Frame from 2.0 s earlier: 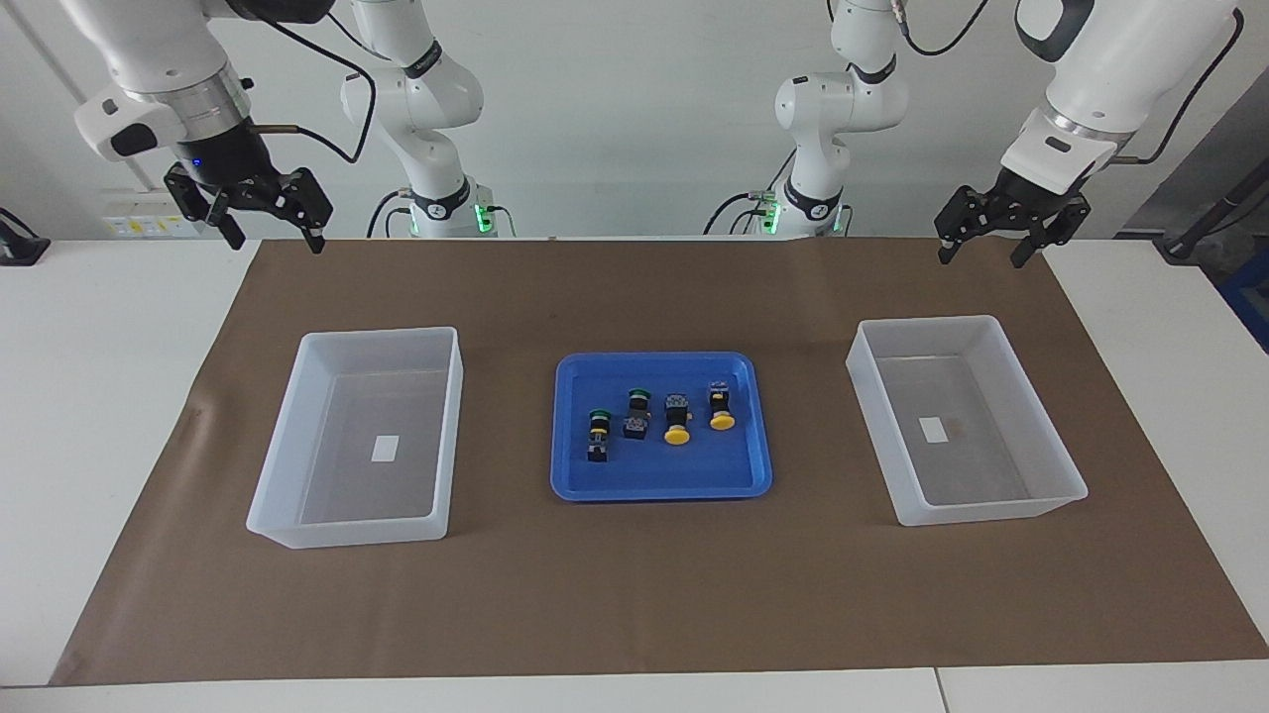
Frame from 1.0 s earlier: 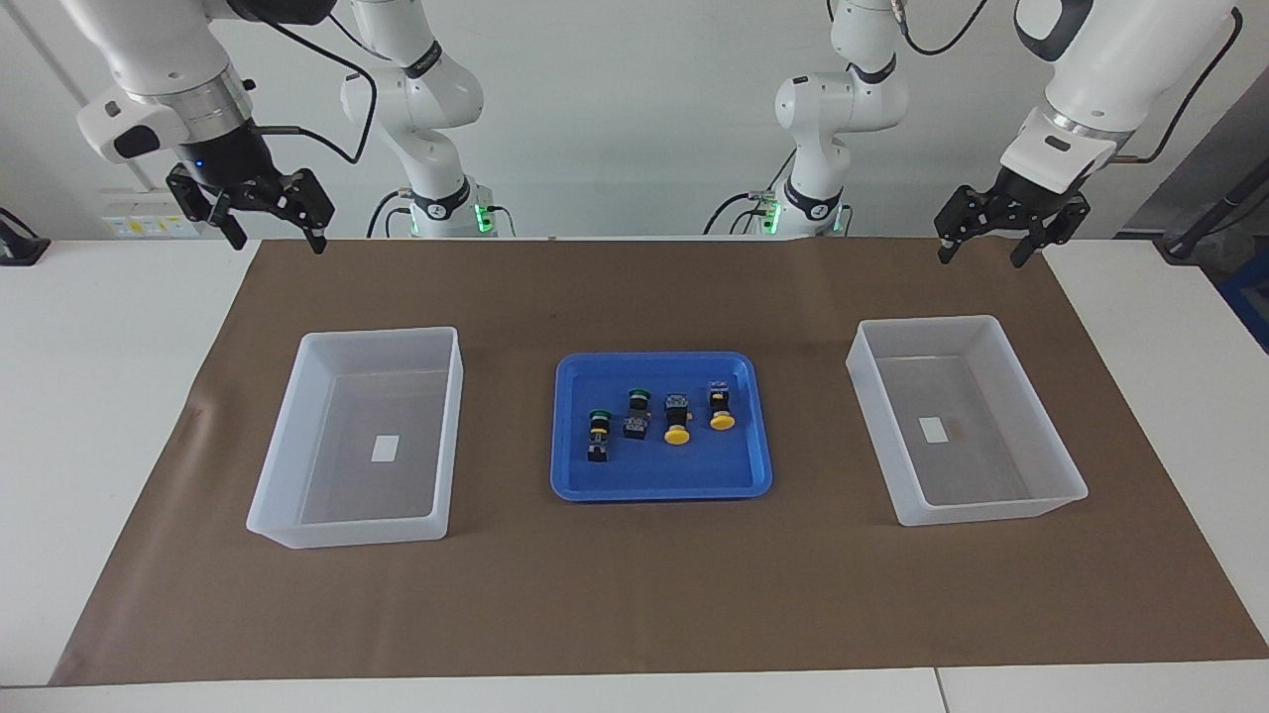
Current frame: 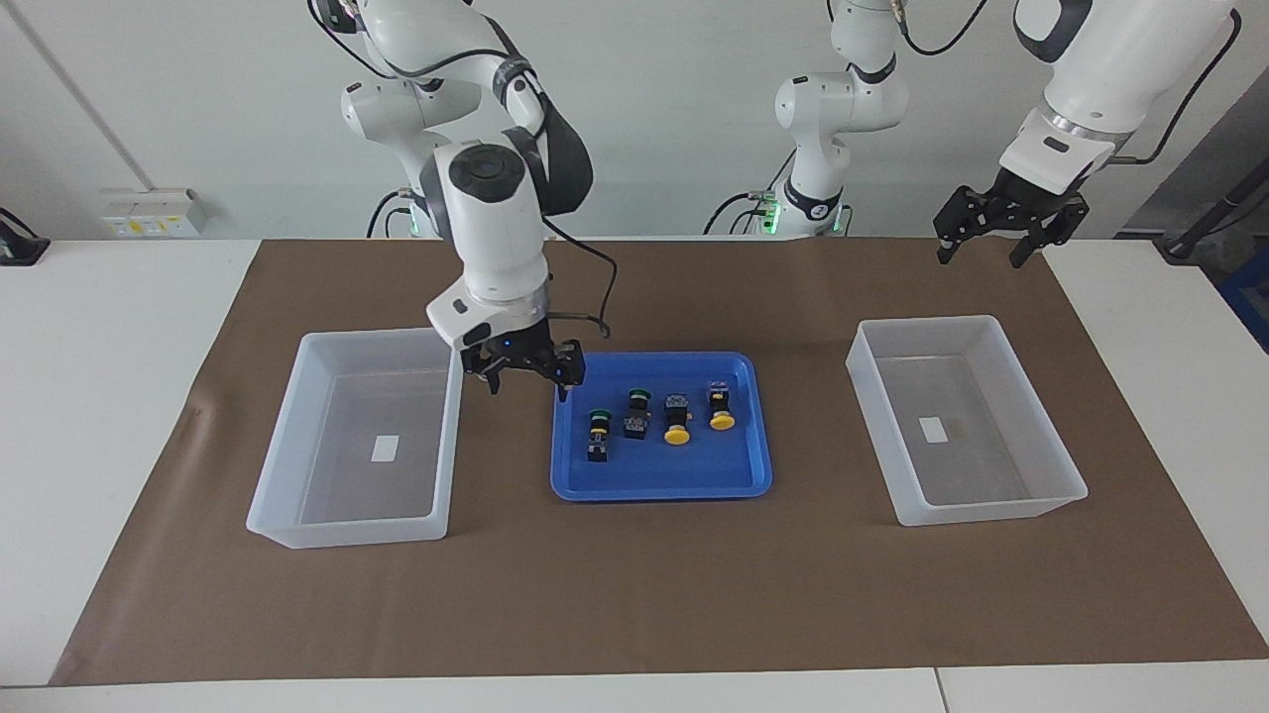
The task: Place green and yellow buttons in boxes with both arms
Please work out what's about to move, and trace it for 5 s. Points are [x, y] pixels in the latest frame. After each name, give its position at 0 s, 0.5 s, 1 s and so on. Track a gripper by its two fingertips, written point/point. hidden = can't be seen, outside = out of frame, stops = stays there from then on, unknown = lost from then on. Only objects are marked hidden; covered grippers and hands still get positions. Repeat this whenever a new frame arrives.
green button with yellow band: [599, 436] [599, 436] [598, 436] [580, 431] [493, 417] [371, 421] [360, 450] [360, 465] stops
yellow button: [720, 406] [720, 406] [720, 406] [720, 406] [720, 406] [720, 406] [718, 407] [738, 411] [847, 424] [952, 438] [954, 457]
robot's left gripper: [947, 258]/[1015, 261] [942, 257]/[1010, 261] [899, 276]/[968, 283] [801, 321]/[863, 327] [731, 366]/[786, 372] [707, 389]/[759, 392] [688, 396]/[731, 397] [723, 404]/[741, 403] [828, 411]/[847, 410] [936, 425]/[956, 423] [934, 446]/[953, 444]
robot's right gripper: [498, 391]/[561, 398] [559, 429]/[617, 432] [574, 438]/[618, 440] [586, 443]/[606, 444] [482, 408]/[505, 408] [348, 426]/[371, 423] [355, 467]/[376, 464] [333, 474]/[377, 465] [373, 432]/[438, 423] [526, 404]/[585, 402] [588, 419]/[642, 419]

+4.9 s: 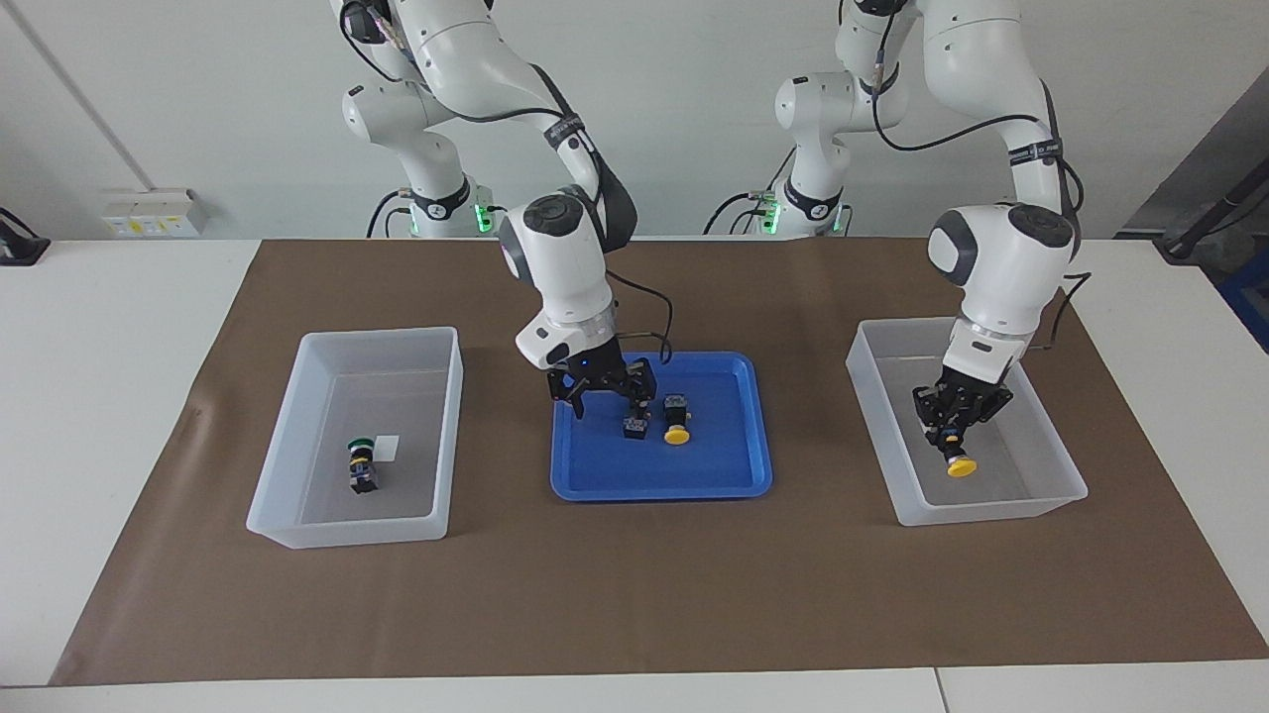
green button: [637, 414] [637, 414] [629, 412] [551, 409] [436, 417] [395, 417] stops
yellow button: [676, 420] [676, 420] [676, 420] [676, 420] [676, 420] [676, 420] [670, 420] [670, 425] [749, 422] [891, 415] [981, 420]
yellow button: [956, 454] [944, 477] [940, 485] stops
robot's left gripper: [936, 441]/[956, 440] [925, 465]/[944, 464] [929, 472]/[953, 470] [928, 434]/[988, 432] [799, 412]/[859, 416] [674, 397]/[729, 408] [639, 407]/[689, 417] [657, 418]/[680, 422] [727, 414]/[752, 416] [868, 402]/[895, 403] [959, 407]/[986, 408]
robot's right gripper: [582, 416]/[637, 416] [607, 421]/[655, 421] [617, 425]/[640, 425] [532, 418]/[560, 416] [391, 435]/[419, 427] [386, 430]/[411, 422] [365, 432]/[414, 417] [320, 390]/[387, 384] [282, 316]/[351, 321] [251, 249]/[321, 256] [256, 250]/[326, 257]

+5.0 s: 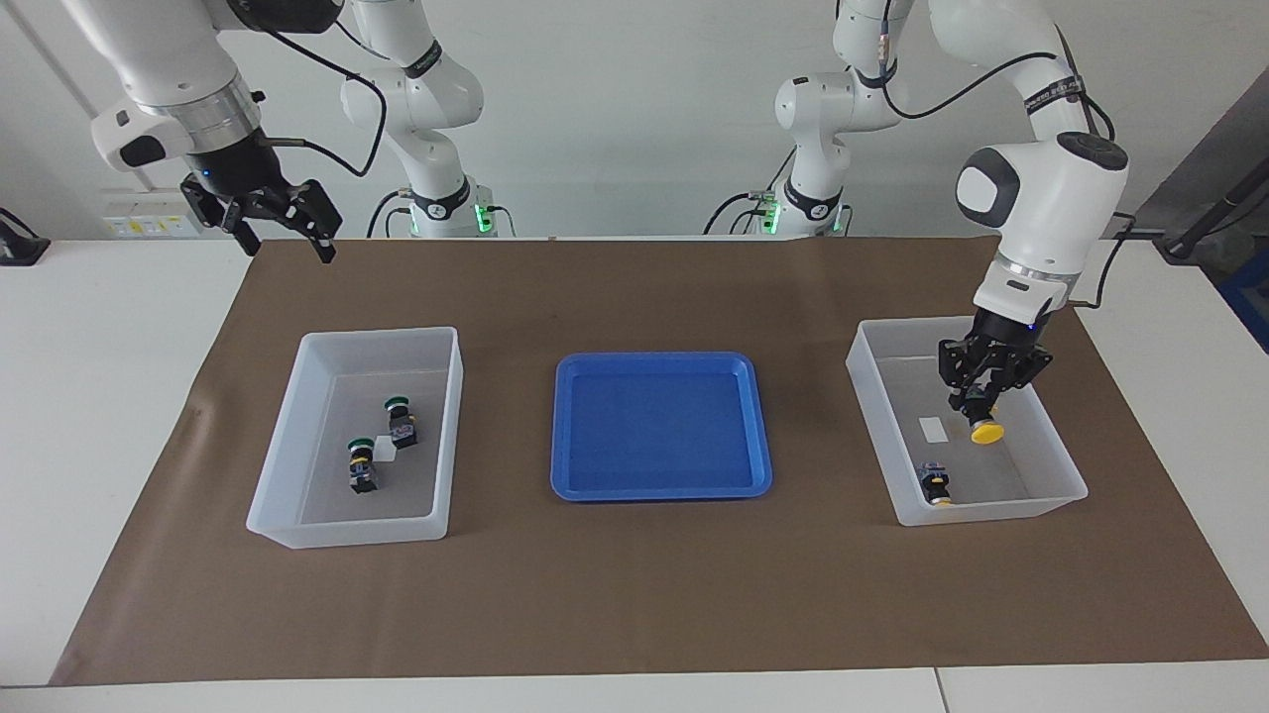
yellow button: [981, 420] [981, 447] [977, 471] [964, 481] stops
robot's left gripper: [959, 407]/[986, 407] [971, 436]/[996, 435] [958, 466]/[982, 465] [951, 471]/[992, 468] [960, 460]/[1018, 459] [928, 398]/[991, 405] [918, 333]/[987, 341] [934, 299]/[1006, 309] [924, 275]/[992, 281] [916, 267]/[983, 273] [936, 258]/[1006, 263]

